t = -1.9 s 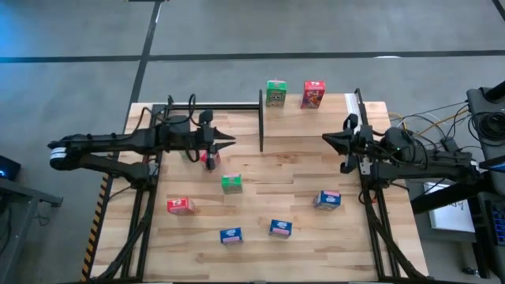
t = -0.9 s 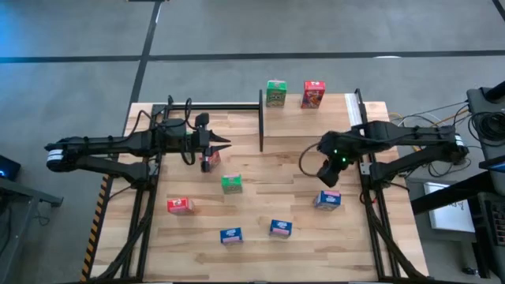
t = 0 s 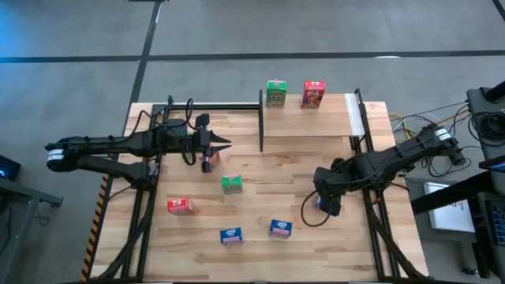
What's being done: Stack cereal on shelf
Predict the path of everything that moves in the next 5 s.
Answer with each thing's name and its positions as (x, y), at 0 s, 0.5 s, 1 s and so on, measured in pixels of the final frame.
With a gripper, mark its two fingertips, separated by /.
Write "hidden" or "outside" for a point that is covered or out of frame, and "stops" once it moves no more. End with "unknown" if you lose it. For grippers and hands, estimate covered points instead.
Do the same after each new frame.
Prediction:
blue cereal box: (327, 200) hidden hidden hidden (308, 190) (313, 171) (322, 139) (331, 107) (337, 94) (342, 99) (342, 100)
robot's right gripper: (324, 200)/(326, 190) (327, 204)/(329, 192) (326, 206)/(328, 193) (327, 205)/(328, 196) (322, 201)/(324, 193) (308, 160)/(311, 154) (317, 109)/(321, 103) (335, 97)/(339, 91) (344, 97)/(348, 90) (348, 102)/(349, 95) (343, 106)/(344, 99)

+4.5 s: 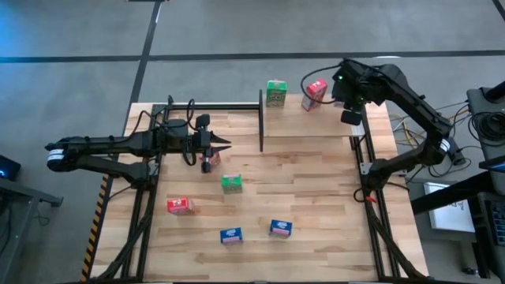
robot's right gripper: (348, 102)/(349, 95) (343, 106)/(344, 99) (345, 105)/(347, 93) (346, 97)/(349, 85) (328, 111)/(332, 106) (342, 117)/(342, 117) (344, 113)/(344, 113) (339, 116)/(339, 116) (337, 114)/(337, 114) (340, 110)/(340, 110) (337, 108)/(337, 108)

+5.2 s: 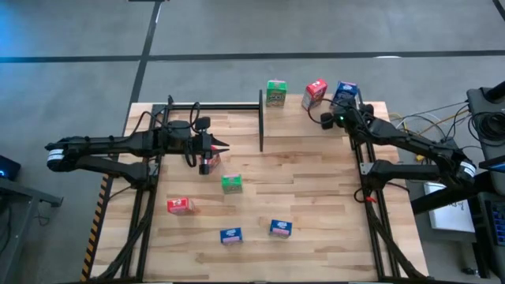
robot's right gripper: (339, 106)/(339, 106) (340, 105)/(340, 105) (340, 104)/(340, 104) (338, 105)/(338, 105) (339, 104)/(339, 104) (324, 112)/(324, 112) (311, 106)/(311, 106) (306, 92)/(306, 92) (312, 82)/(312, 82) (318, 82)/(318, 82) (318, 76)/(319, 72)

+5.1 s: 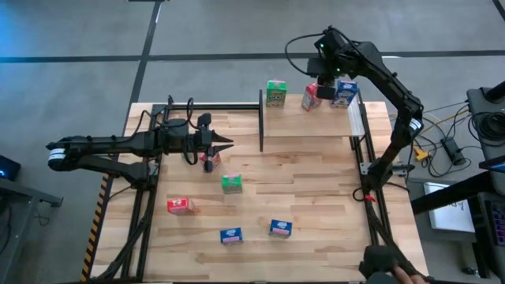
robot's right gripper: (318, 78)/(319, 72) (320, 86)/(318, 74) (320, 88)/(318, 76) (316, 92)/(314, 80) (313, 89)/(314, 78) (310, 87)/(313, 77) (308, 87)/(311, 77) (307, 98)/(307, 98) (304, 93)/(304, 93) (305, 94)/(305, 94) (331, 104)/(331, 104)

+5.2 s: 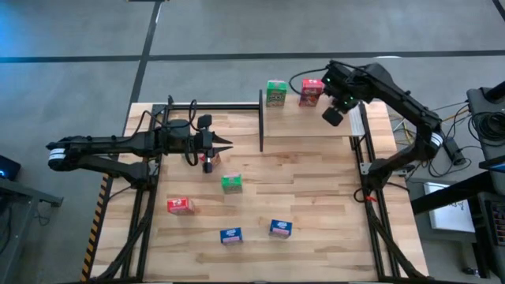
robot's right gripper: (339, 105)/(339, 105) (346, 99)/(346, 99) (345, 98)/(345, 98) (346, 96)/(346, 96) (339, 108)/(339, 108) (339, 106)/(339, 106) (338, 104)/(338, 104) (337, 103)/(337, 103) (333, 107)/(333, 107) (313, 114)/(313, 114) (305, 127)/(305, 127)

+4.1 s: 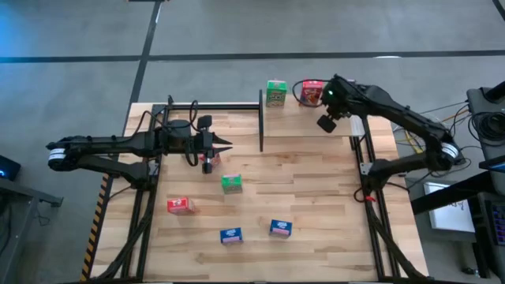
robot's left gripper: (232, 144)/(232, 146) (233, 145)/(233, 147) (238, 147)/(238, 149) (252, 140)/(252, 142) (263, 120)/(264, 122) (276, 109)/(277, 111) (276, 100)/(277, 102) stops
robot's right gripper: (329, 108)/(329, 108) (310, 116)/(310, 116) (303, 131)/(303, 131) (306, 131)/(306, 131) stops

